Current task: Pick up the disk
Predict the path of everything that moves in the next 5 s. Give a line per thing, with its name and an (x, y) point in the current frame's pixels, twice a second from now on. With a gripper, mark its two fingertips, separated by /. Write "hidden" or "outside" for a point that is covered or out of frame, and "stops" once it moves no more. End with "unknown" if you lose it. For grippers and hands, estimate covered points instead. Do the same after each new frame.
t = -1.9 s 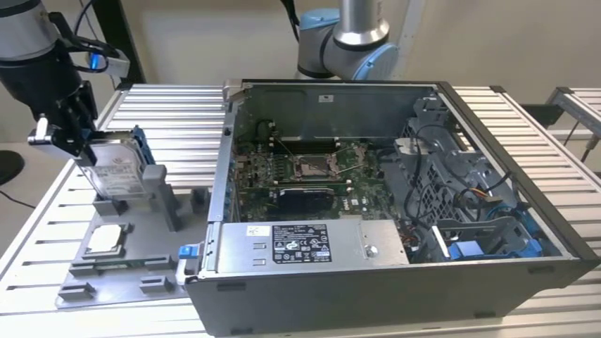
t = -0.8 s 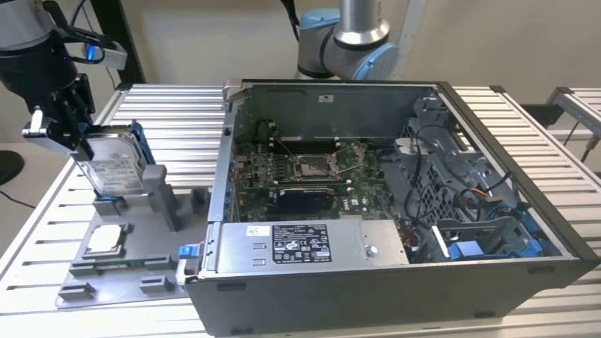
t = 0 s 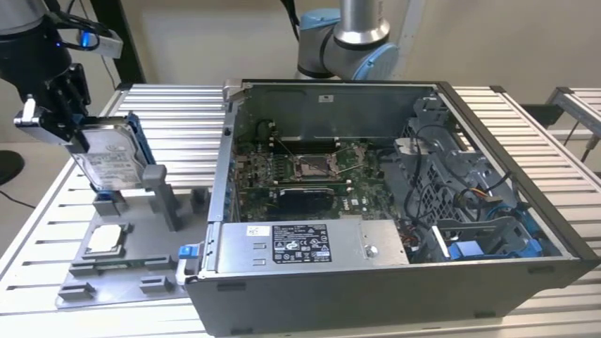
hard disk in blue caddy: (112, 155) (108, 148) (105, 141) (100, 133) (96, 125) (90, 115) (84, 101) (77, 88) (70, 74) (64, 61) (69, 61)
black two-finger gripper: (79, 152)/(83, 145) (75, 145)/(79, 138) (70, 137)/(74, 130) (64, 129)/(69, 121) (58, 119)/(63, 112) (51, 108)/(56, 100) (42, 93)/(47, 86) (33, 78)/(39, 72) (25, 64)/(31, 57) (16, 49)/(23, 43) (23, 48)/(29, 43)

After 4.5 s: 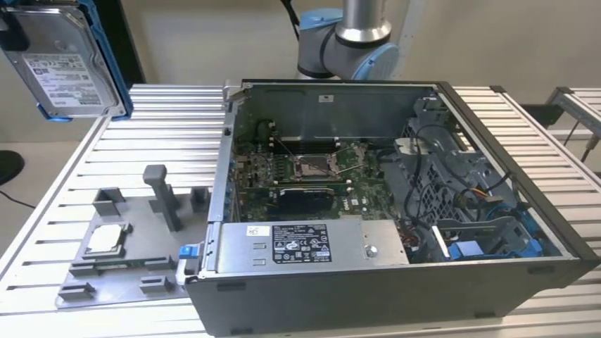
hard disk in blue caddy: (64, 61) (69, 61) (75, 60) (84, 60) (96, 60) (108, 60) (121, 60) (132, 60) (144, 60) (157, 60) (170, 60)
black two-finger gripper: (16, 49)/(23, 43) (23, 48)/(29, 43) (29, 48)/(36, 42) (40, 48)/(47, 42) (54, 48)/(60, 42) (68, 48)/(73, 42) (82, 48)/(87, 42) (95, 48)/(99, 42) (107, 48)/(112, 42) (123, 49)/(127, 43) (136, 49)/(140, 43)

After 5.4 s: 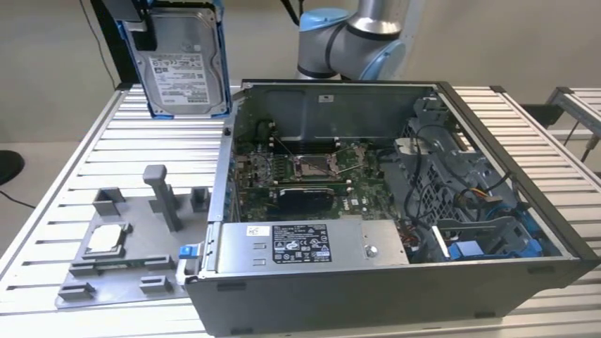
hard disk in blue caddy: (179, 60) (188, 60) (198, 60) (208, 60) (218, 60) (226, 60) (234, 60) (242, 60) (249, 60) (254, 60) (256, 60)
black two-finger gripper: (146, 49)/(149, 43) (156, 49)/(160, 43) (167, 49)/(171, 43) (178, 49)/(182, 43) (190, 49)/(193, 43) (198, 49)/(201, 43) (206, 49)/(209, 44) (215, 49)/(217, 44) (223, 50)/(225, 44) (228, 50)/(230, 44) (230, 50)/(232, 44)

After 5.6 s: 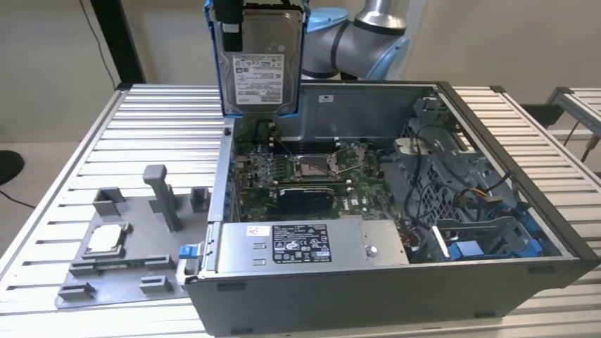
hard disk in blue caddy: (259, 60) (266, 61) (273, 61) (279, 62) (285, 63) (289, 63) (294, 64) (301, 66) (312, 68) (323, 71) (333, 73)
black two-finger gripper: (233, 50)/(235, 44) (239, 50)/(241, 45) (247, 52)/(249, 46) (254, 53)/(254, 47) (260, 53)/(261, 47) (264, 53)/(265, 48) (270, 54)/(271, 48) (278, 55)/(279, 50) (289, 58)/(289, 53) (300, 61)/(300, 56) (311, 64)/(311, 58)

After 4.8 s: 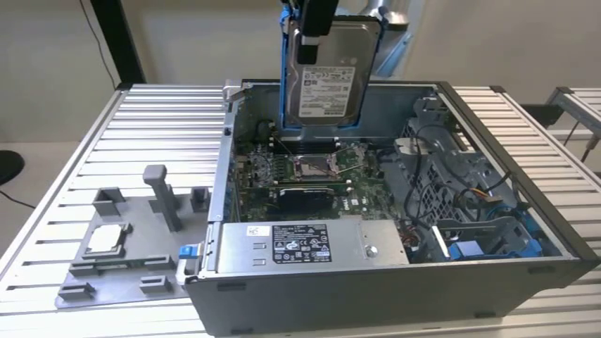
hard disk in blue caddy: (330, 72) (338, 75) (348, 78) (357, 81) (364, 83) (371, 86) (380, 92) (388, 96) (394, 101) (403, 106) (413, 112)
black two-finger gripper: (307, 63)/(307, 57) (316, 65)/(316, 59) (327, 68)/(326, 62) (337, 70)/(336, 65) (345, 72)/(344, 67) (351, 75)/(350, 70) (359, 82)/(358, 75) (367, 87)/(365, 81) (373, 92)/(372, 85) (382, 98)/(380, 91) (393, 104)/(391, 98)

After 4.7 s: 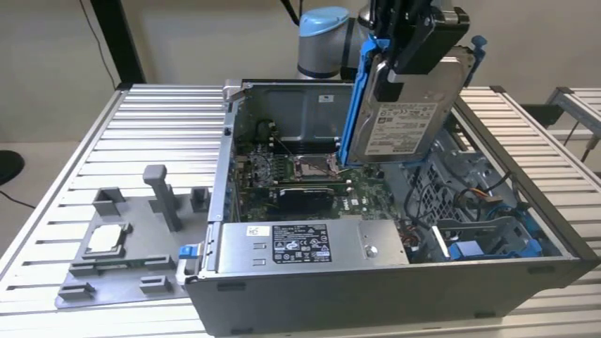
hard disk in blue caddy: (407, 109) (418, 114) (430, 119) (441, 123) (454, 127) (467, 132) (479, 136) (493, 141) (507, 146) (519, 150) (531, 154)
black two-finger gripper: (386, 100)/(384, 94) (397, 106)/(395, 100) (409, 112)/(406, 105) (421, 116)/(417, 109) (435, 121)/(431, 114) (449, 126)/(445, 119) (464, 131)/(459, 124) (480, 137)/(475, 129) (496, 142)/(490, 134) (510, 147)/(504, 139) (523, 152)/(516, 143)

